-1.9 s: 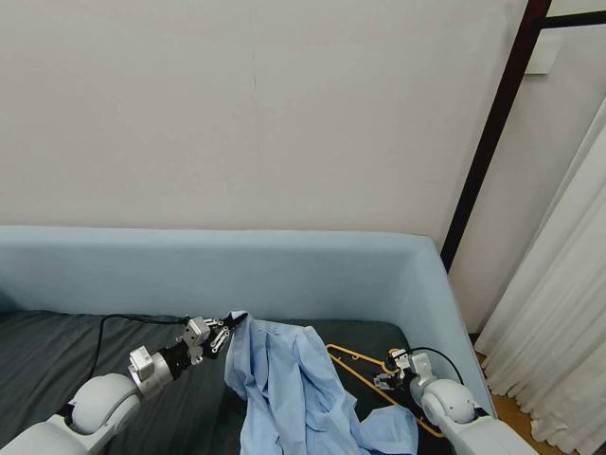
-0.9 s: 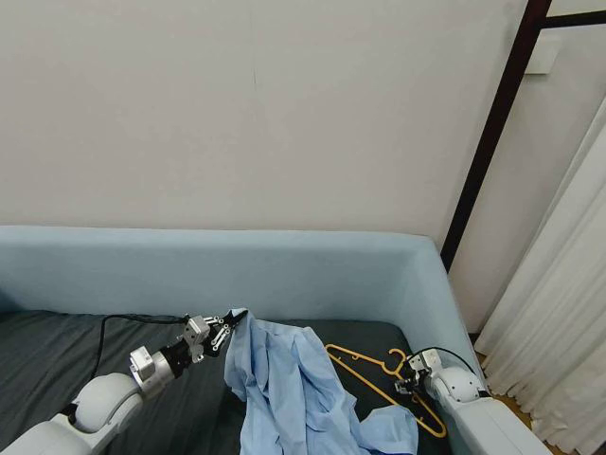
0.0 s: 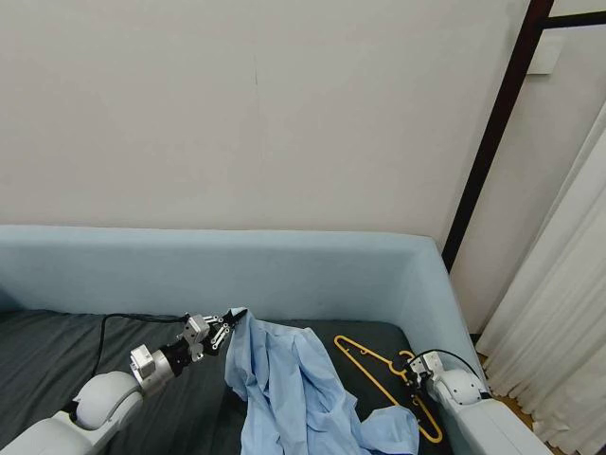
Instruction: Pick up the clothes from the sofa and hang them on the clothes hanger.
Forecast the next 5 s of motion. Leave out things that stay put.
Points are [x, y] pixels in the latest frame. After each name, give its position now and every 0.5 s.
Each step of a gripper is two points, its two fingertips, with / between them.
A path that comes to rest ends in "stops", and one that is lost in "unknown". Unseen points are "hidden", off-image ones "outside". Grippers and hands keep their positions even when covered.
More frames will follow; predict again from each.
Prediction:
orange plastic hanger: [391, 383] [378, 353] [363, 334] [338, 358] [328, 363] [322, 364] [322, 361] [348, 347] [336, 346] [323, 343] [339, 333]
robot's left gripper: [243, 311]/[243, 311] [236, 303]/[236, 304] [233, 300]/[233, 300] [234, 302]/[234, 302] [242, 304]/[242, 304] [258, 310]/[258, 311] [278, 327]/[278, 327] [270, 321]/[271, 321] [285, 326]/[285, 326] [279, 322]/[279, 322] [247, 323]/[247, 323]
robot's right gripper: [409, 385]/[408, 385] [395, 338]/[394, 338] [384, 338]/[383, 340] [370, 359]/[369, 361] [365, 353]/[364, 355] [346, 353]/[345, 354] [338, 351]/[337, 353] [369, 337]/[368, 338] [365, 333]/[364, 334] [343, 332]/[342, 334] [359, 324]/[359, 325]

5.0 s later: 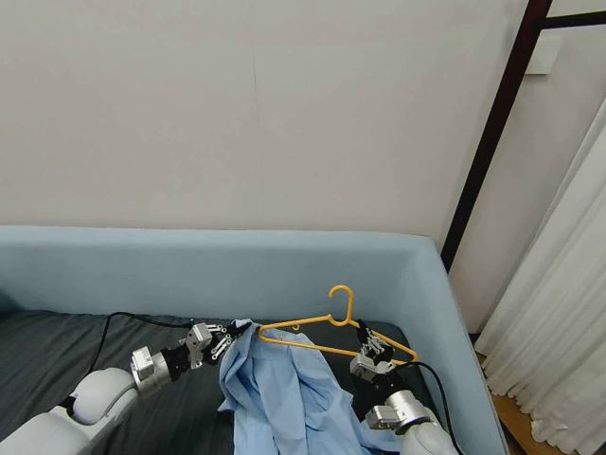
light blue shirt: [299, 397] [299, 397] [294, 396] [289, 392] [282, 394] [282, 387] [281, 380] [283, 376] [282, 380] [274, 390] [271, 395]
orange plastic hanger: [339, 333] [313, 333] [290, 333] [279, 337] [268, 338] [278, 324] [282, 317] [288, 315] [285, 319] [270, 329] [263, 335]
robot's left gripper: [247, 323]/[247, 323] [259, 323]/[259, 323] [262, 323]/[262, 323] [260, 311]/[260, 311] [270, 329]/[270, 330] [268, 335]/[268, 335] [265, 334]/[265, 334] [259, 328]/[265, 345] [222, 293]/[228, 333] [220, 323]/[221, 359] [225, 339]/[226, 372]
robot's right gripper: [359, 324]/[359, 325] [338, 324]/[337, 325] [315, 318]/[315, 319] [300, 318]/[300, 320] [291, 322]/[290, 323] [301, 313]/[300, 314] [313, 310]/[312, 311] [321, 305]/[320, 306] [317, 307]/[315, 309] [289, 317]/[288, 318] [287, 318]/[286, 319]

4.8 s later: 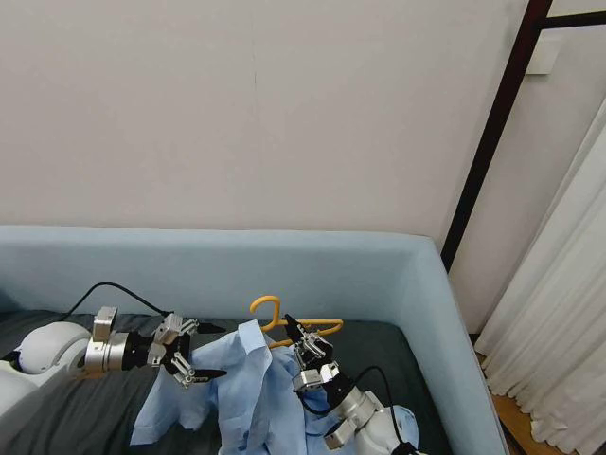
light blue shirt: [271, 394] [271, 396] [267, 397] [262, 399] [258, 400] [253, 400] [250, 402] [248, 403] stops
orange plastic hanger: [264, 335] [262, 336] [254, 337] [245, 337] [237, 337] [226, 337] [218, 341] [213, 344] stops
robot's left gripper: [225, 333]/[226, 368] [228, 343]/[230, 362] [233, 356]/[234, 358] [226, 351]/[226, 352] [210, 350]/[210, 350] [196, 347]/[196, 348] [191, 355]/[191, 356] [182, 358]/[182, 359] stops
robot's right gripper: [288, 319]/[287, 320] [285, 320]/[284, 321] [283, 320]/[282, 321] [289, 318]/[281, 326] [339, 354]/[311, 368] [365, 389]/[335, 402] [361, 369]/[331, 376] [351, 362]/[324, 372] [330, 378]/[304, 394] [316, 366]/[290, 378] [316, 374]/[294, 384]

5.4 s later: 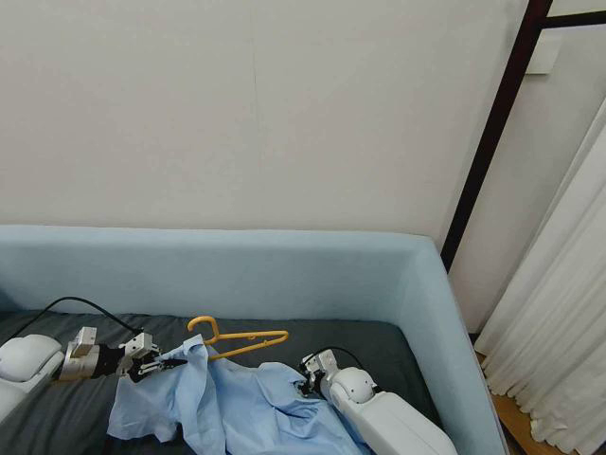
light blue shirt: [246, 405] [247, 403] [257, 396] [267, 383] [272, 372] [299, 357] [309, 333] [294, 334] [275, 355] [263, 374] [270, 378]
orange plastic hanger: [210, 347] [209, 345] [212, 345] [220, 342] [239, 325] [281, 292] [300, 257] [285, 261] [266, 296] [255, 330] [265, 335]
robot's left gripper: [183, 359]/[183, 360] [182, 357]/[182, 358] [185, 357]/[185, 358] [191, 353]/[191, 354] [207, 335]/[207, 336] [266, 309]/[266, 310] [270, 267]/[270, 268] [248, 278]/[249, 278] [215, 317]/[215, 318] [215, 336]/[215, 337] [228, 339]/[227, 340]
robot's right gripper: [307, 376]/[295, 383] [301, 373]/[301, 373] [312, 335]/[312, 335] [325, 295]/[325, 295] [332, 273]/[332, 273] [295, 291]/[295, 291] [297, 343]/[297, 343] [301, 330]/[291, 353] [345, 280]/[316, 307] [334, 314]/[314, 350] [329, 325]/[315, 360]

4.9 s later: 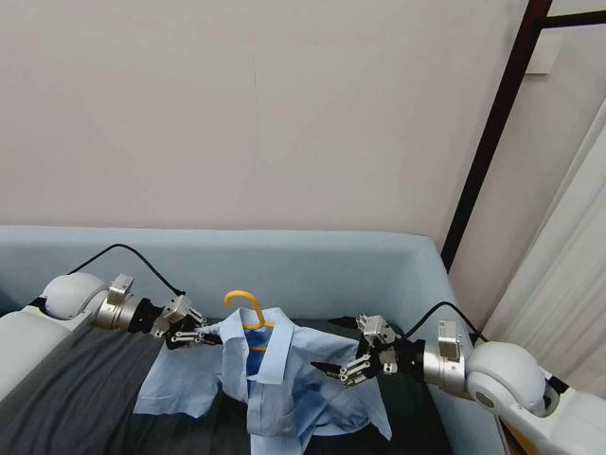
light blue shirt: [269, 377] [273, 380] [275, 382] [282, 378] [284, 368] [285, 362] [286, 356] [286, 355] [287, 350] [290, 340] [323, 312]
orange plastic hanger: [264, 335] [268, 339] [271, 341] [272, 337] [271, 321] [272, 311] [273, 304] [273, 302] [275, 293] [280, 279] [324, 227]
robot's left gripper: [228, 340]/[227, 341] [234, 342]/[234, 343] [235, 342]/[235, 343] [228, 318]/[225, 334] [184, 290]/[181, 325] [177, 304]/[174, 340] [176, 307]/[171, 341] [174, 314]/[172, 328] [162, 311]/[162, 311] [159, 290]/[159, 300] [124, 261]/[139, 280]
robot's right gripper: [330, 323]/[314, 361] [321, 343]/[316, 362] [326, 358]/[325, 361] [331, 357]/[330, 360] [333, 342]/[332, 345] [338, 326]/[338, 329] [342, 325]/[341, 328] [342, 325]/[342, 328] [345, 313]/[344, 316] [346, 306]/[345, 309] [380, 262]/[378, 264]

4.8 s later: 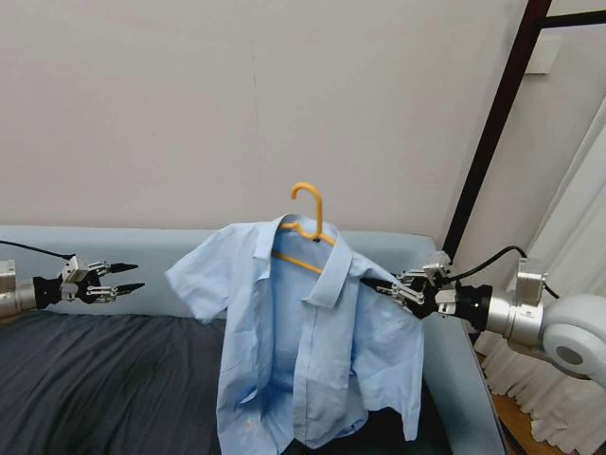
light blue shirt: [305, 324] [350, 294] [421, 270] [492, 246] [547, 224] [535, 207] [523, 190] [518, 176] [522, 167] [528, 166] [531, 170]
orange plastic hanger: [303, 248] [356, 196] [443, 157] [531, 118] [596, 86] [576, 79] [556, 72] [547, 63] [555, 54] [562, 54] [567, 57]
robot's left gripper: [133, 267]/[139, 284] [139, 250]/[160, 270] [167, 259]/[187, 281] [174, 255]/[193, 279] [171, 254]/[191, 278] [175, 261]/[196, 285] [164, 258]/[185, 282] [163, 259]/[184, 283] [157, 263]/[178, 287] stops
robot's right gripper: [368, 276]/[366, 278] [415, 233]/[412, 234] [551, 166]/[546, 167] outside outside outside [549, 128]/[545, 128] [563, 92]/[559, 92] [567, 84]/[564, 83] [573, 88]/[570, 88] [578, 85]/[574, 84]

